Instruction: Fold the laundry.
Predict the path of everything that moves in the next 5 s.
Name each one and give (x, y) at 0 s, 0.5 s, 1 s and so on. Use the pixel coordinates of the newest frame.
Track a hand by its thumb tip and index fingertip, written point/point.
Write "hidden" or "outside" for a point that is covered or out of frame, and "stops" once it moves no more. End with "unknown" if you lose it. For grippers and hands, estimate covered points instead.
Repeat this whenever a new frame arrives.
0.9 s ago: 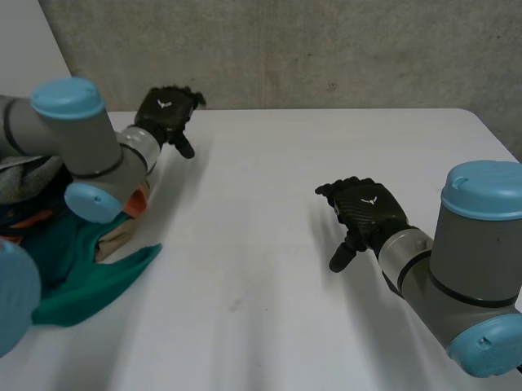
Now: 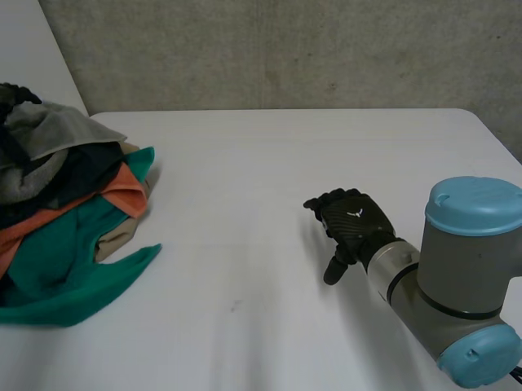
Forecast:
grey towel: (54, 148) (137, 156) (220, 165) (192, 189) (163, 213) (194, 122) (229, 195) (257, 249) (261, 199) (266, 88) (275, 208)
left black-gloved robot hand: (24, 161)/(39, 102) (134, 138)/(150, 99) (243, 114)/(261, 96) (188, 144)/(203, 122) (134, 173)/(144, 147) (194, 24)/(207, 11) (178, 139)/(210, 99) (172, 227)/(213, 173) (193, 189)/(209, 167) (173, 126)/(185, 97) (176, 232)/(200, 169)
right black-gloved robot hand: (329, 281)/(306, 205) (364, 245)/(347, 168) (399, 209)/(389, 131) (380, 234)/(362, 159) (360, 260)/(335, 187) (391, 227)/(374, 153) (368, 248)/(331, 180) (345, 250)/(301, 197) (346, 174)/(334, 158) (403, 115)/(392, 95) (398, 228)/(382, 204)

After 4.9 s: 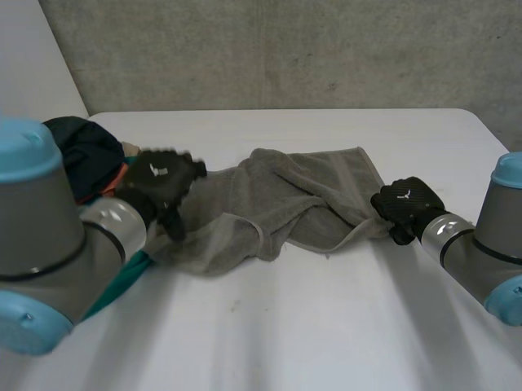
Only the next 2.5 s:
grey towel: (271, 208) (289, 207) (308, 206) (326, 205) (313, 196) (300, 188)
left black-gloved robot hand: (178, 237)/(203, 171) (168, 210)/(189, 161) (159, 183)/(175, 150) (149, 156)/(161, 140) (157, 176)/(170, 152) (166, 196)/(179, 164)
right black-gloved robot hand: (393, 233)/(378, 209) (417, 206)/(401, 185) (440, 179)/(424, 160) (463, 152)/(448, 135) (447, 191)/(431, 169) (430, 231)/(415, 203)

